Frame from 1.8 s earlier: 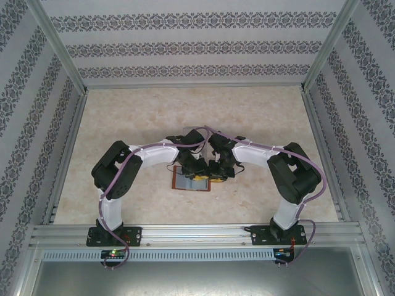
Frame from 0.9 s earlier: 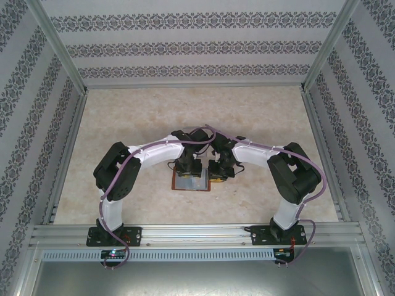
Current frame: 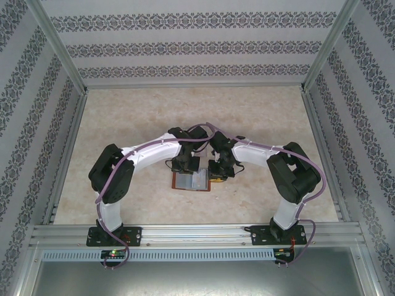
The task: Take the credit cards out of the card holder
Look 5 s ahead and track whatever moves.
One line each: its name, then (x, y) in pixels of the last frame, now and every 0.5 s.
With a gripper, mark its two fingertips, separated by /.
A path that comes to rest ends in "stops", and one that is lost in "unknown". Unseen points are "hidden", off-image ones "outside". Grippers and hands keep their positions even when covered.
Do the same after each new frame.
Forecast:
robot's left gripper: (188, 173)/(188, 173) (196, 178)/(196, 178) (195, 175)/(196, 175) (187, 175)/(187, 175) (178, 180)/(180, 180) (169, 180)/(174, 181) (178, 174)/(180, 174) (189, 180)/(189, 180) (188, 183)/(188, 183) (191, 177)/(191, 177) (195, 176)/(198, 175)
robot's right gripper: (212, 180)/(215, 180) (212, 180)/(215, 180) (211, 180)/(215, 180) (211, 180)/(215, 180) (211, 180)/(214, 180) (210, 180)/(213, 180) (212, 179)/(215, 180) (208, 177)/(212, 178) (206, 176)/(209, 177) stops

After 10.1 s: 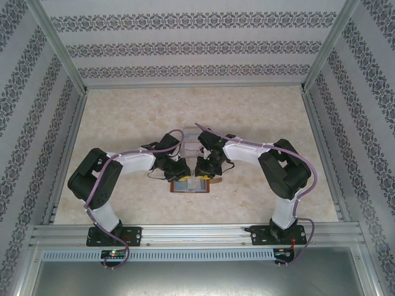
white patterned credit card: (194, 180) (192, 179) (189, 179) (181, 174) (185, 162) (187, 147) (194, 137) stops
robot's left gripper: (188, 177)/(190, 177) (187, 176)/(188, 176) (184, 174)/(185, 174) (180, 169)/(180, 169) (184, 156)/(184, 156) (190, 141)/(190, 141) (194, 133)/(194, 133) (196, 132)/(196, 132) (194, 135)/(194, 135) (192, 132)/(192, 136) (190, 127)/(191, 129)
robot's right gripper: (198, 177)/(201, 178) (198, 177)/(202, 178) (200, 177)/(204, 178) (206, 173)/(210, 174) (212, 167)/(217, 168) (217, 163)/(221, 165) (219, 166)/(224, 168) stops

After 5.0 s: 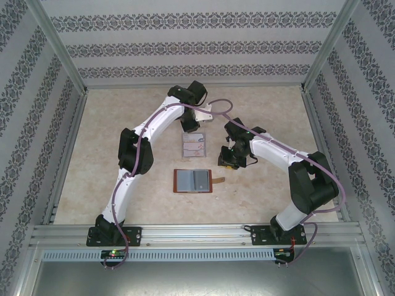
robot's left gripper: (190, 127)/(191, 129) (181, 129)/(183, 131) (179, 133)/(179, 133) (173, 134)/(173, 134) (178, 145)/(178, 145) (189, 169)/(190, 169) (197, 174)/(197, 174) (203, 178)/(204, 178) (201, 179)/(205, 179) (195, 182)/(199, 181) (194, 181)/(195, 181)
robot's right gripper: (221, 165)/(226, 167) (219, 166)/(224, 168) (214, 166)/(219, 168) (211, 169)/(216, 170) (209, 170)/(214, 171) (210, 176)/(212, 176) (210, 178)/(211, 178) stops

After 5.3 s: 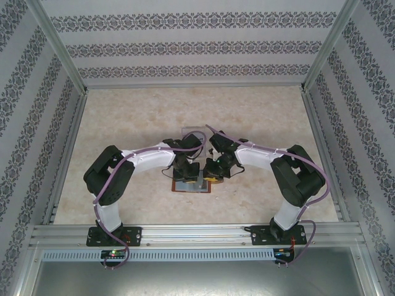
robot's left gripper: (194, 181)/(194, 181) (193, 183)/(193, 183) (194, 183)/(194, 183) (194, 183)/(194, 183) (194, 181)/(194, 181) (181, 166)/(181, 166) (176, 167)/(176, 167) (175, 168)/(175, 168) (174, 168)/(174, 168) (172, 165)/(172, 165) (170, 164)/(170, 164)
robot's right gripper: (205, 178)/(208, 179) (202, 177)/(206, 178) (201, 177)/(206, 179) (201, 176)/(205, 178) (198, 175)/(202, 176) (193, 176)/(199, 178) (185, 176)/(189, 178) (178, 176)/(182, 178) (174, 176)/(183, 179) (174, 170)/(183, 173) (176, 173)/(183, 176)

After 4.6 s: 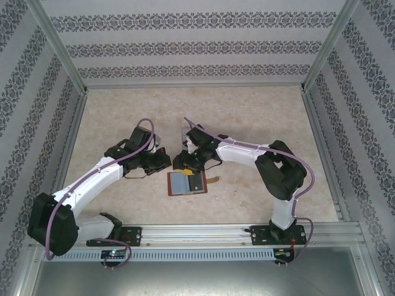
robot's left gripper: (171, 164)/(171, 164) (171, 165)/(171, 165) (173, 168)/(173, 168) (184, 173)/(184, 173) (191, 176)/(191, 176) (190, 180)/(190, 180) (189, 180)/(189, 180) stops
robot's right gripper: (174, 170)/(183, 173) (176, 175)/(183, 177) (176, 172)/(183, 174) (189, 169)/(196, 172) (195, 175)/(201, 177) stops

